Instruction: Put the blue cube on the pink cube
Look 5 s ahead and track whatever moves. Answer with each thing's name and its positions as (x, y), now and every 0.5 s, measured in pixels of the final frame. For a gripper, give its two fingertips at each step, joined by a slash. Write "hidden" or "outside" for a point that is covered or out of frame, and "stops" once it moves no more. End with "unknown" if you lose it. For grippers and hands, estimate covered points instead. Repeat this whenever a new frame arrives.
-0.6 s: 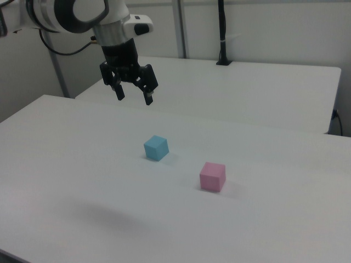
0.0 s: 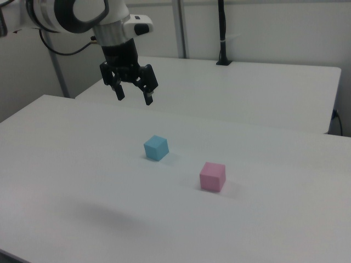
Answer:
blue cube: (156, 148) (156, 148) (156, 148) (156, 148) (156, 148) (156, 148) (160, 139) (166, 131) (190, 142) (207, 151) (212, 158)
gripper: (150, 103)/(124, 99) (152, 105)/(124, 103) (162, 116)/(134, 115) (155, 130)/(135, 124) (158, 144)/(141, 137) (162, 148)/(146, 141) (160, 152)/(150, 148) (168, 133)/(158, 129) (192, 136)/(177, 135) (216, 157)/(200, 156) (221, 163)/(205, 161)

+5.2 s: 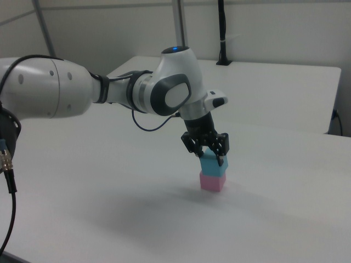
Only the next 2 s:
gripper: (222, 164)/(206, 163) (226, 165)/(205, 163) (221, 148)/(197, 142) (187, 115)/(165, 105) (163, 108)/(143, 99)

